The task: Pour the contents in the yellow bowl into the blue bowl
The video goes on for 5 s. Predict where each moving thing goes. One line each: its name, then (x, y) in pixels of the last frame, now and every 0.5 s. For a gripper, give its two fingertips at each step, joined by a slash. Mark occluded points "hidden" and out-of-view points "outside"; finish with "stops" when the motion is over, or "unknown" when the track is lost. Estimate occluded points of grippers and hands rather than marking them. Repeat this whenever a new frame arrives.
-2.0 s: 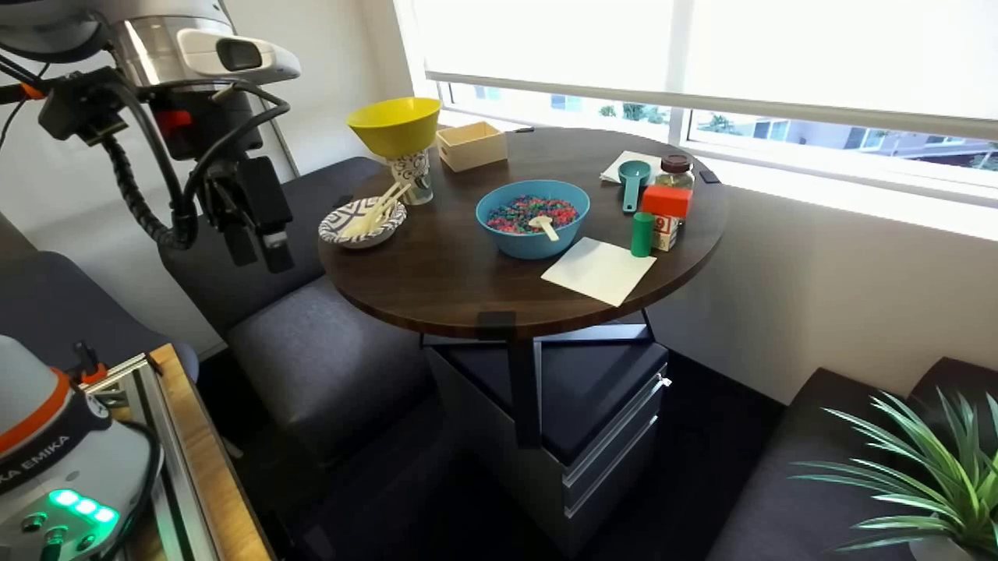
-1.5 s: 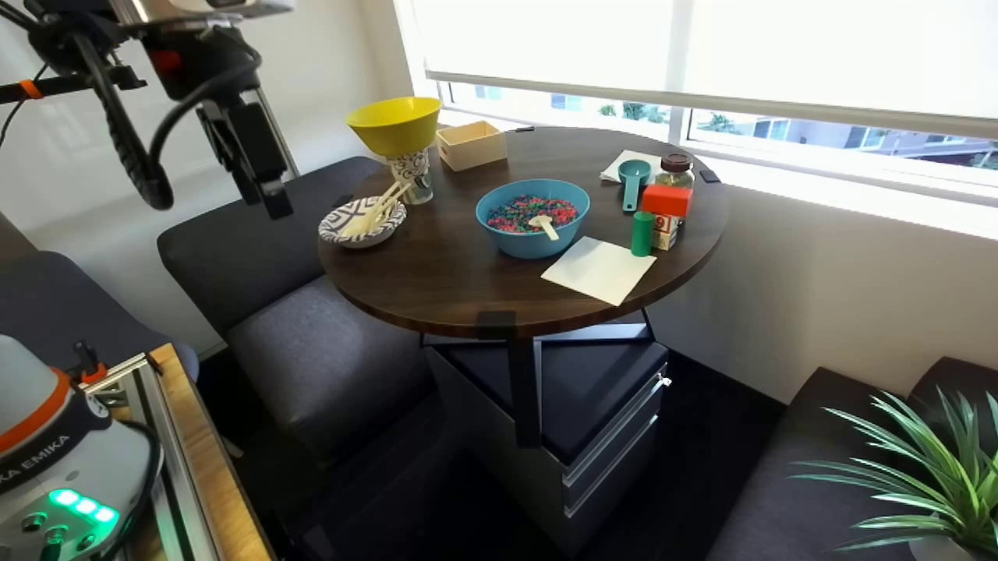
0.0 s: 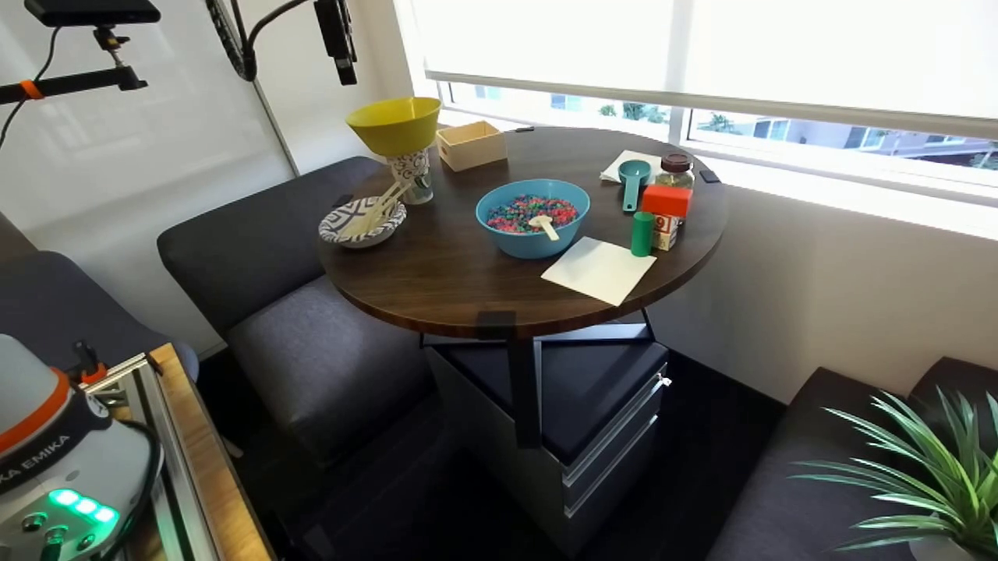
yellow bowl: (396, 126) (396, 126) (396, 126) (396, 126) (396, 126) (394, 125) (407, 120) (428, 114) (442, 112) (440, 124) (438, 136)
gripper: (351, 84)/(351, 64) (378, 114)/(379, 91) (391, 129)/(382, 101) (396, 142)/(387, 116) (394, 139)/(391, 130) (394, 134)/(393, 132) (395, 125)/(395, 123) (404, 118)/(405, 115) (413, 132)/(414, 129) (395, 106)/(397, 104) (382, 136)/(385, 135)

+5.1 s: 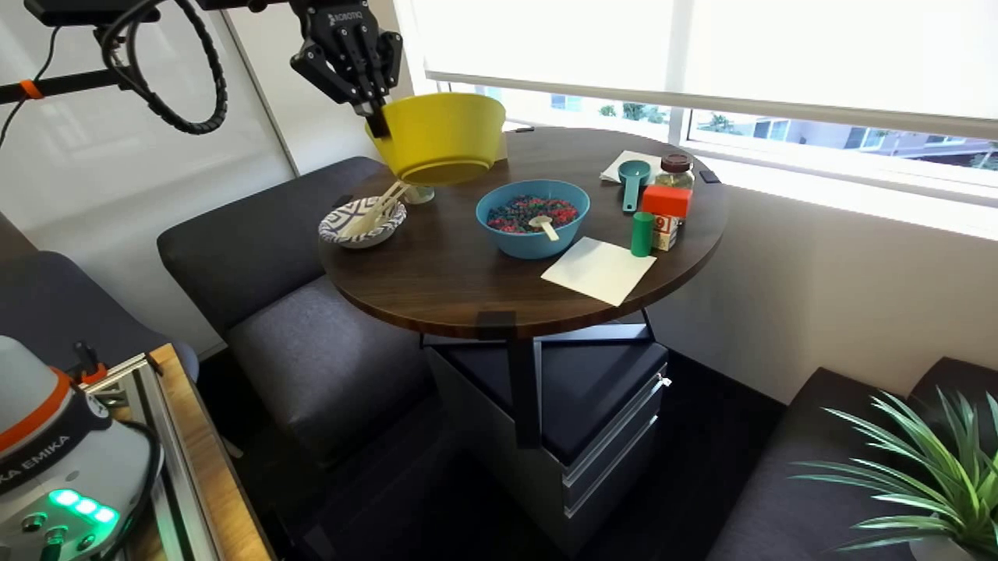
yellow bowl: (438, 137) (458, 131) (496, 110) (515, 97) (508, 89) (504, 81) (509, 81) (509, 79) (500, 71) (490, 64) (468, 74)
gripper: (384, 137)/(388, 135) (402, 130)/(406, 129) (452, 110)/(455, 109) (469, 93)/(473, 93) (452, 84)/(455, 85) (458, 61)/(461, 62) (471, 30)/(475, 32) (468, 52)/(471, 54) (483, 29)/(486, 30) (461, 57)/(463, 56) (445, 69)/(446, 68)

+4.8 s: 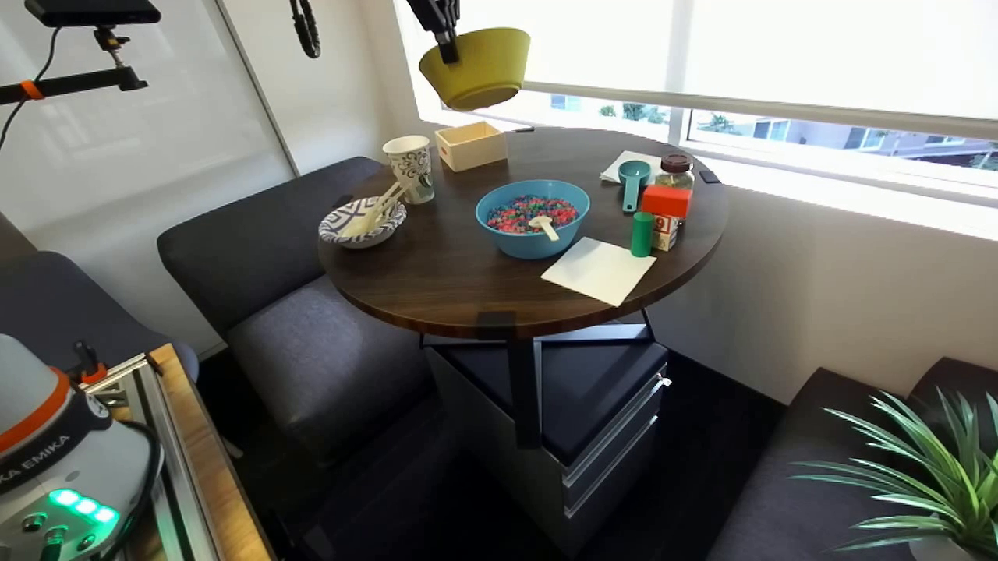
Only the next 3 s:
yellow bowl: (476, 67) (477, 78) (506, 105) (540, 141) (540, 146) (540, 151) (540, 156)
gripper: (453, 63)/(454, 62) (448, 71)/(450, 70) (494, 110)/(495, 108) (517, 156)/(518, 154) (519, 160)/(520, 158) (517, 167)/(518, 165) (496, 147)/(509, 127)

